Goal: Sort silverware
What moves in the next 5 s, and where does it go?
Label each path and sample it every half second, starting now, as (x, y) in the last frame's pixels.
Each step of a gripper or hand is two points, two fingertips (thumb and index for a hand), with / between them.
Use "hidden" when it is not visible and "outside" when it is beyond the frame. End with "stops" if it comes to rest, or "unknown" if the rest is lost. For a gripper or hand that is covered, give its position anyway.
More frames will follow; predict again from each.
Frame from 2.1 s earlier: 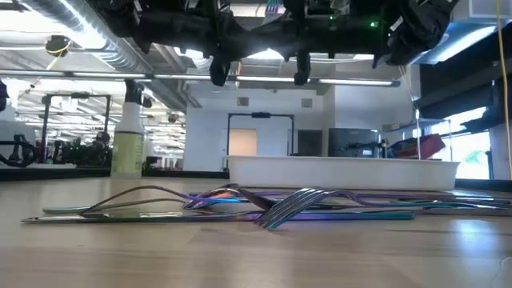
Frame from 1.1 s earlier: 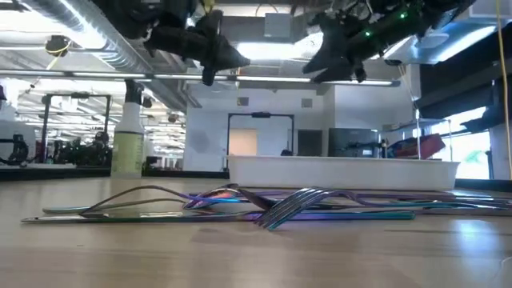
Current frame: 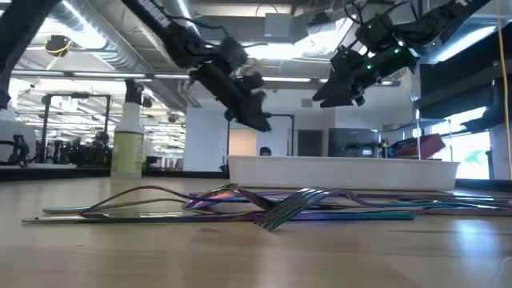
iridescent fork: hidden hidden hidden hidden hidden hidden (288, 140) (276, 153) hidden hidden hidden
black phone: hidden hidden hidden hidden hidden hidden hidden (120, 20) (160, 68) (156, 68) (152, 40)
left gripper: (267, 131)/(271, 128) (273, 162)/(276, 157) (271, 170)/(276, 165) (271, 171)/(275, 168) (273, 168)/(276, 165) (275, 163)/(278, 162) (287, 142)/(290, 140) (278, 154)/(281, 152) (274, 169)/(277, 166) stops
right gripper: (320, 106)/(312, 99) (316, 114)/(309, 108) (316, 116)/(309, 109) (317, 115)/(309, 109) (318, 115)/(310, 111) (319, 115)/(311, 112) (323, 105)/(314, 102) (330, 101)/(321, 98) stops
hand on the left: outside outside outside outside outside outside outside (72, 0)/(120, 76) (106, 20)/(152, 181) (102, 46)/(147, 178) (88, 0)/(154, 130)

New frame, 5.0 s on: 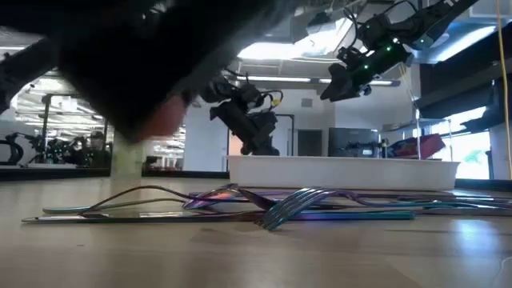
iridescent spoon: (146, 202) (146, 202) (146, 202) (146, 202) (146, 202) (146, 202) (146, 202) (146, 202) (146, 202) (155, 195) (203, 164)
black phone: (152, 40) (246, 6) (188, 13) hidden hidden hidden hidden hidden hidden hidden hidden
left gripper: (274, 168)/(278, 166) (289, 151)/(291, 149) (286, 157)/(289, 155) (283, 153)/(288, 150) (280, 143)/(286, 138) (255, 141)/(262, 136) (217, 160)/(223, 155) (176, 184)/(180, 179) (161, 196)/(168, 190) (155, 200)/(166, 192) (164, 181)/(173, 173)
right gripper: (330, 101)/(321, 98) (330, 101)/(321, 98) (331, 102)/(321, 100) (323, 98)/(316, 95) (310, 88)/(307, 84) (290, 83)/(287, 79) (258, 120)/(252, 111) (224, 168)/(213, 151) (230, 185)/(206, 174) (247, 187)/(215, 182) (275, 158)/(253, 154)

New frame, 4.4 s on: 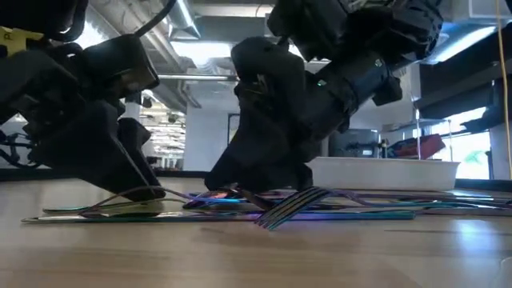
iridescent spoon: (146, 202) (194, 170) (242, 139) (290, 108) hidden hidden hidden hidden hidden hidden hidden
iridescent spoon: (264, 201) (266, 201) (267, 201) (269, 202) (269, 202) (269, 202) (269, 202) (269, 202) (269, 202) (269, 202) (270, 184)
left gripper: (154, 203)/(165, 196) (162, 185)/(172, 177) (171, 166)/(179, 157) (179, 148)/(186, 138) (179, 149)/(186, 139) (179, 149)/(186, 139) (181, 149)/(187, 140) (180, 152)/(186, 143) (177, 155)/(182, 148) stops
right gripper: (242, 193)/(207, 188) (270, 164)/(246, 160) (298, 135)/(284, 131) (326, 106)/(322, 103) (318, 145)/(314, 142) (319, 157)/(309, 153) (317, 124)/(308, 114) (309, 113)/(298, 102) (291, 153)/(271, 148) (270, 183)/(250, 178) (259, 183)/(241, 179)

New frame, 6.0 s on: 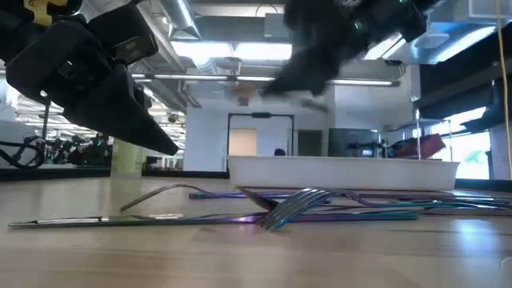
iridescent spoon: (278, 96) (286, 81) (272, 99) (263, 39) (255, 7) (252, 8) (250, 8) (247, 8) (245, 8) (233, 18) (243, 34)
left gripper: (173, 156)/(178, 149) (182, 150)/(187, 144) (202, 128)/(206, 118) (260, 68)/(264, 45) (272, 56)/(273, 32) (272, 55)/(274, 33) (273, 54)/(274, 33) (272, 50)/(274, 34) (271, 42)/(272, 35) (265, 55)/(267, 51) (267, 79)/(268, 75)
right gripper: (265, 96)/(261, 92) (279, 75)/(277, 72) (267, 96)/(265, 93) (260, 34)/(258, 31) (251, 2)/(249, 0) (248, 2)/(247, 0) (246, 2)/(244, 0) (244, 3)/(242, 0) (243, 6)/(242, 0) (256, 16)/(262, 0) (290, 25)/(297, 7)

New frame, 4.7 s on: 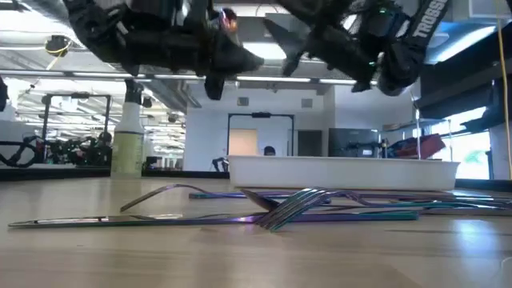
iridescent spoon: (227, 22) (253, 42) (275, 108) (293, 161) (293, 161) (294, 161) (294, 159) (290, 140) (296, 148) hidden hidden
left gripper: (262, 63)/(264, 59) (270, 89)/(271, 86) (278, 126)/(280, 123) (284, 156)/(286, 153) (284, 156)/(286, 153) (283, 157)/(286, 153) (273, 160)/(279, 154) (253, 145)/(258, 141) (240, 133)/(244, 129) (227, 133)/(231, 128) (216, 132)/(221, 126)
right gripper: (263, 21)/(272, 0) (308, 28)/(314, 11) (310, 47)/(312, 37) (310, 71)/(309, 67) (298, 119)/(295, 114) (289, 157)/(285, 153) (288, 158)/(284, 155) (282, 141)/(279, 138) (287, 148)/(283, 145) (288, 160)/(283, 156) (281, 154)/(272, 148)

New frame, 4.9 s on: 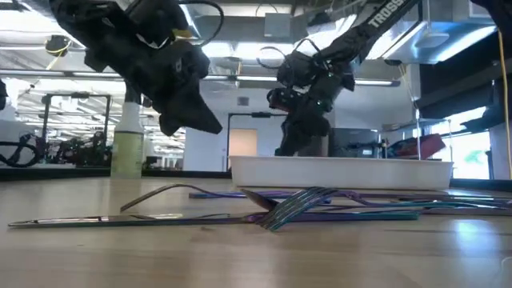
iridescent fork: (221, 196) (221, 196) (221, 196) (221, 196) (221, 196) (222, 180) (229, 100) (243, 35) (245, 15) (241, 13) (235, 16)
left gripper: (218, 134)/(222, 128) (210, 124)/(215, 116) (188, 110)/(194, 101) (124, 93)/(130, 84) (105, 115)/(112, 104) (100, 93)/(107, 84) (126, 22)/(131, 8) (168, 41)/(167, 12) (221, 52)/(219, 15) (238, 48)/(235, 18) (245, 39)/(244, 20)
right gripper: (283, 159)/(275, 153) (274, 132)/(261, 128) (262, 112)/(248, 110) (237, 133)/(231, 128) (213, 192)/(204, 184) (204, 191)/(196, 183) (208, 98)/(203, 89) (250, 15)/(248, 9) (254, 3)/(252, 1) (250, 0)/(249, 0) (246, 0)/(244, 0)

